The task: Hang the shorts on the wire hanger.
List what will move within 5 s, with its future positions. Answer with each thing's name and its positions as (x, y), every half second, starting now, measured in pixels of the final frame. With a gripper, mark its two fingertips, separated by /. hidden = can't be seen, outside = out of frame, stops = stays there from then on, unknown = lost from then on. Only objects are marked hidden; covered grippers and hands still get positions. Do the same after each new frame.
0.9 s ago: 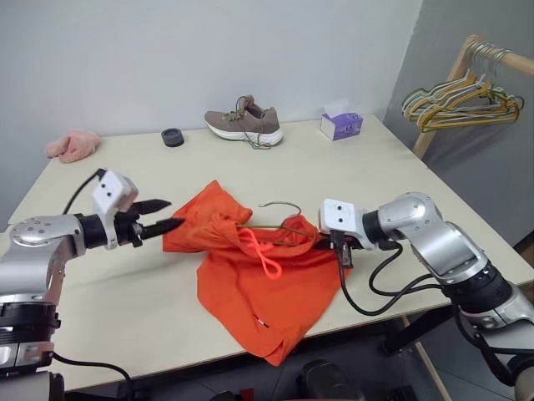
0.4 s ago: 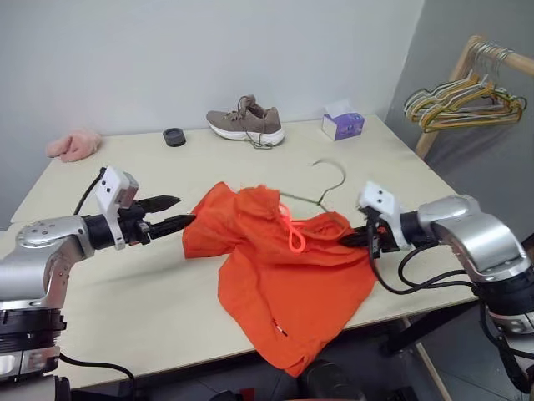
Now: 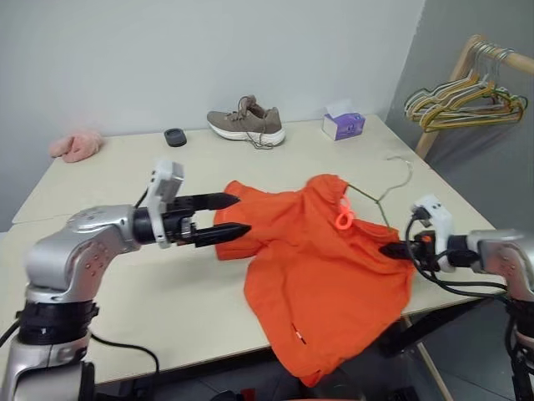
orange shorts: (321, 270) (406, 251) (488, 205) (492, 212) (492, 210) (491, 208) (491, 212) (494, 217) (503, 234) (504, 248) (514, 283)
green wire hanger: (373, 211) (481, 206) hidden hidden hidden hidden hidden hidden hidden hidden hidden
left gripper: (240, 199)/(252, 227) (322, 195)/(334, 232) (368, 174)/(382, 218) (392, 167)/(408, 215) (404, 135)/(425, 181) (410, 115)/(435, 160) (410, 117)/(436, 161) (413, 123)/(439, 168) (409, 128)/(433, 173) (400, 131)/(423, 174) (270, 166)/(307, 186)
right gripper: (378, 251)/(380, 247) (471, 250)/(472, 246) outside outside outside outside outside outside outside outside outside

